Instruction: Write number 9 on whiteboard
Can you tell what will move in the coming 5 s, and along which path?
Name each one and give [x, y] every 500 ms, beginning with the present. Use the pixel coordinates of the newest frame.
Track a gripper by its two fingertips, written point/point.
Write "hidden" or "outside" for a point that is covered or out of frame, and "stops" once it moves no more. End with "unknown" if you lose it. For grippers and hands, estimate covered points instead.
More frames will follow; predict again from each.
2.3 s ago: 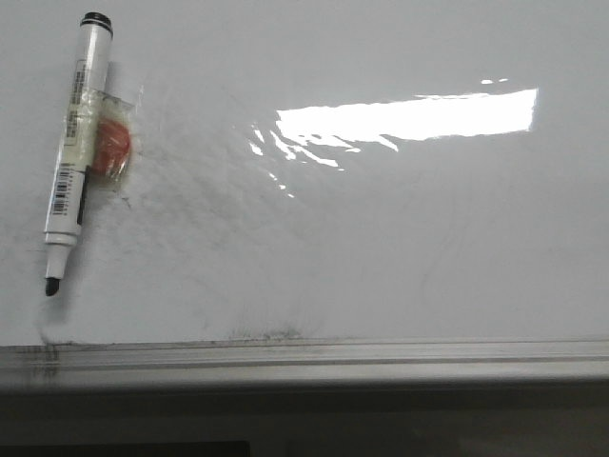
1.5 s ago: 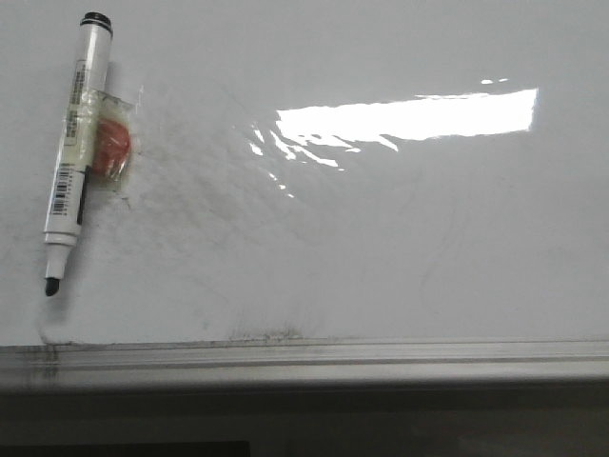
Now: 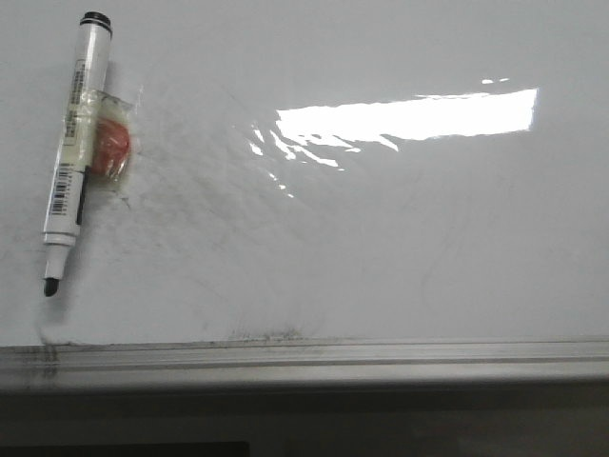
white marker with taped red magnet: [82, 149] [82, 149] [82, 149] [82, 149] [82, 149] [97, 149] [112, 148] [140, 135] [186, 105] [181, 112] [197, 86]
left gripper: outside outside outside outside outside outside outside [142, 182]/[122, 157] [173, 165]/[152, 122] [174, 168]/[151, 123] [123, 142]/[99, 95]
right gripper: outside outside outside outside outside outside outside outside [392, 1]/[411, 12] [258, 38]/[297, 46] [177, 61]/[228, 67]

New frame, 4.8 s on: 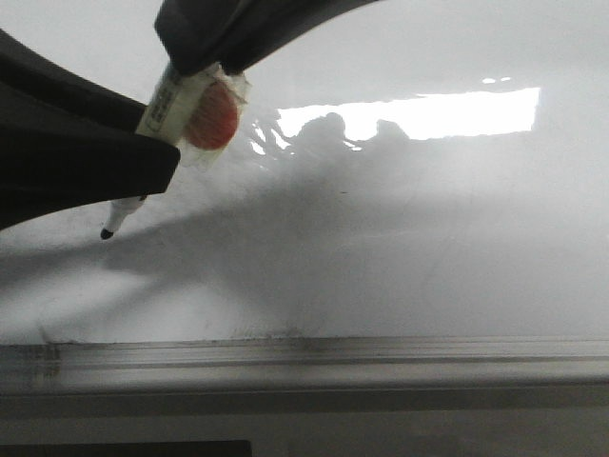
white marker with taped red magnet: [178, 116] [226, 41] [358, 0] [373, 0] [320, 42] [232, 79] [185, 99] [148, 112] [104, 126] [97, 132] [102, 134]
left gripper: [174, 169]/[150, 124] [47, 102]/[21, 52] outside outside outside [152, 136]/[119, 82] [180, 178]/[150, 132] [151, 184]/[127, 159] [114, 179]/[94, 164] outside outside
right gripper: [177, 61]/[228, 67] outside outside outside outside [255, 6]/[304, 19] [224, 11]/[272, 35] [255, 2]/[285, 27] [262, 0]/[287, 26] outside outside

